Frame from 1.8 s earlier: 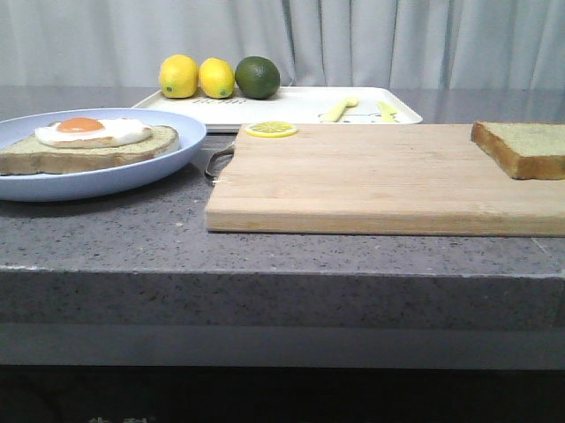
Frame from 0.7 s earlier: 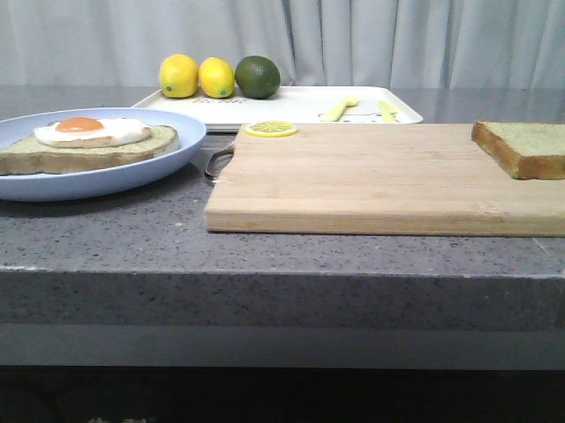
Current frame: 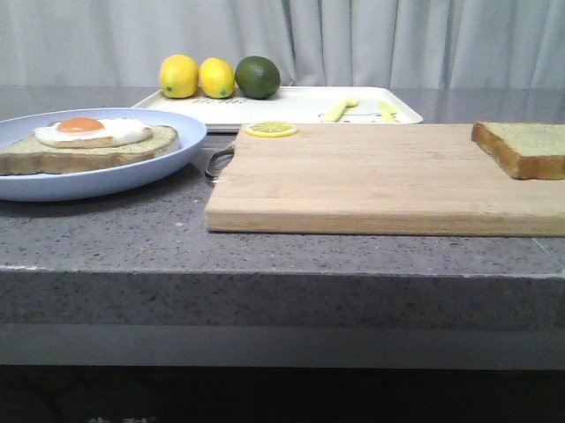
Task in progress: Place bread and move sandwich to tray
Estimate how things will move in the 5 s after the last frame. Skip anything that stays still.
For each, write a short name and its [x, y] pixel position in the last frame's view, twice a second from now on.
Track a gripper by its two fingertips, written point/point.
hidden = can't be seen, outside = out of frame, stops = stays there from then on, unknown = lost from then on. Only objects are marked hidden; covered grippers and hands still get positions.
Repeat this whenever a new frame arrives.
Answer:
plain bread slice: [547, 150] [547, 150] [547, 150] [547, 150] [547, 150] [547, 150] [547, 150] [547, 150] [540, 143] [514, 118] [380, 28]

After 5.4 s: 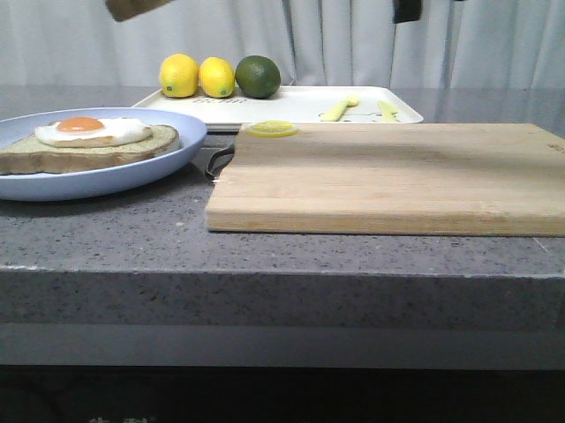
plain bread slice: [146, 2] [74, 17] [67, 65] [79, 100] [85, 114] stops
right gripper: outside outside [117, 19]/[135, 44] [133, 41]/[162, 73] [168, 26]/[206, 56] outside outside outside outside outside outside

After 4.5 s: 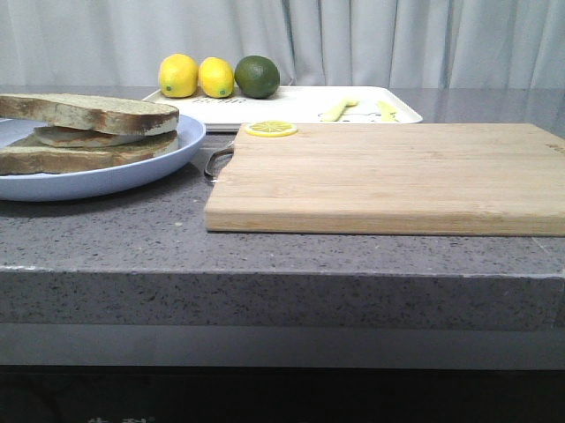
plain bread slice: [85, 114] [86, 113] [88, 113] [101, 86] [150, 36] [205, 40] [217, 65] [222, 73] stops
blue plate: [72, 155] [74, 154] [75, 154] [88, 126] [138, 75] [200, 75] [212, 96] [215, 103] stops
bread slice with fried egg: [87, 147] [88, 147] [89, 146] [100, 120] [147, 70] [206, 70] [218, 88] [221, 93] stops
left gripper: outside outside outside outside [58, 56]/[51, 68] [132, 68]/[123, 78] [149, 79]/[129, 98] outside outside outside outside

